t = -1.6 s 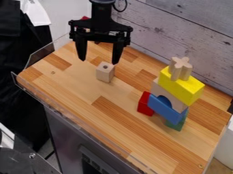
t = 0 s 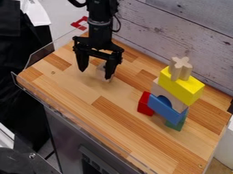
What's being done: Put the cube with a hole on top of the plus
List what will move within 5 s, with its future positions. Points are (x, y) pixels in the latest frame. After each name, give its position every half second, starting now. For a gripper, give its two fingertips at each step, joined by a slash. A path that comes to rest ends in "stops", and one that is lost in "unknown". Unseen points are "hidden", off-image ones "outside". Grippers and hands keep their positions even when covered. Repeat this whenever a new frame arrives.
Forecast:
wooden cube with a hole: (105, 72) (101, 65) (97, 58) (106, 37) (135, 23) (163, 18) (178, 28) (182, 39) (184, 49) (184, 54) (184, 54)
black robot gripper: (82, 71)/(108, 79) (83, 65)/(106, 72) (85, 58)/(104, 65) (93, 35)/(113, 44) (118, 19)/(139, 30) (144, 13)/(165, 24) (159, 25)/(181, 37) (162, 35)/(185, 48) (165, 42)/(189, 57) (164, 45)/(192, 63) (160, 26)/(196, 44)

